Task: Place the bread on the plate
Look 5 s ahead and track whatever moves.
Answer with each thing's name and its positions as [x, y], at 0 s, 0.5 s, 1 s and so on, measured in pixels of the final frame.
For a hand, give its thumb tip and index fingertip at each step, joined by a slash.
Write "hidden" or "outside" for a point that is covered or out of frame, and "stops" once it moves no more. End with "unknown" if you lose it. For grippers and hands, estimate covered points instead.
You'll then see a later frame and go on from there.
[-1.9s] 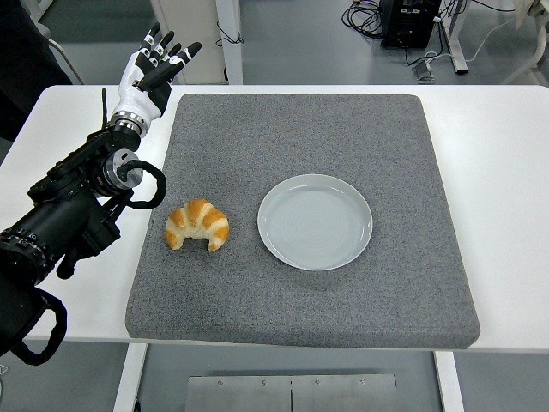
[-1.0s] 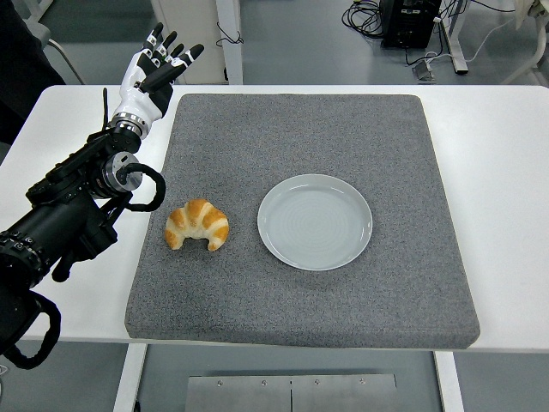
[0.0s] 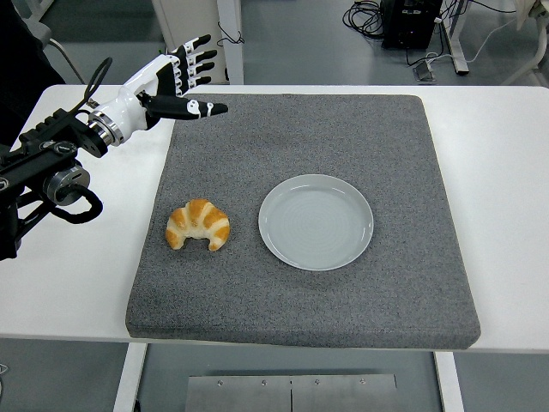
white and black robot hand: [227, 108]/[210, 37] [202, 142]/[205, 61] [189, 170]/[206, 85] [182, 185]/[211, 98] [169, 208]/[209, 129] [168, 233]/[214, 165] [184, 244]/[229, 181] [193, 244]/[235, 185] [197, 241]/[235, 187] [202, 244]/[236, 203] [204, 232]/[233, 204]

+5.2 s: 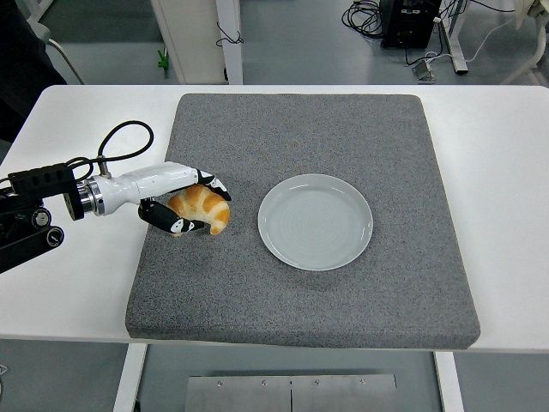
croissant: [198, 208] [201, 162] [237, 147] [288, 153] [319, 175] [319, 190] [318, 204] [319, 212] [321, 218] stops
white and black robot hand: [204, 225]/[231, 200] [208, 179]/[234, 152] [244, 165]/[271, 136] [292, 171]/[322, 145] [322, 193]/[355, 169] [323, 206]/[354, 184] [322, 219]/[352, 197] [323, 226]/[353, 205] [325, 232]/[354, 211] [324, 233]/[355, 209] [322, 232]/[358, 194]

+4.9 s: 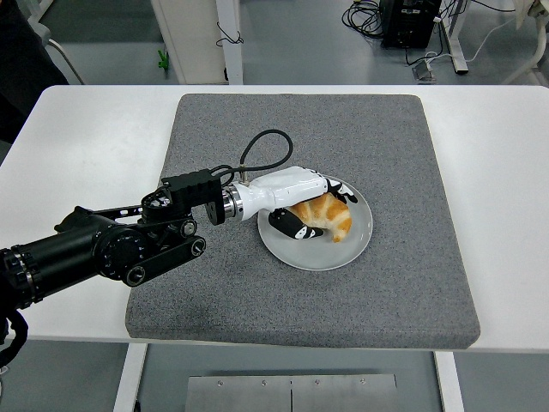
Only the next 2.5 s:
white and black robot hand: [323, 233]/[357, 202] [321, 229]/[361, 167] [329, 231]/[369, 155] [327, 168]/[339, 81] [286, 91]/[259, 22] [238, 57]/[197, 11]

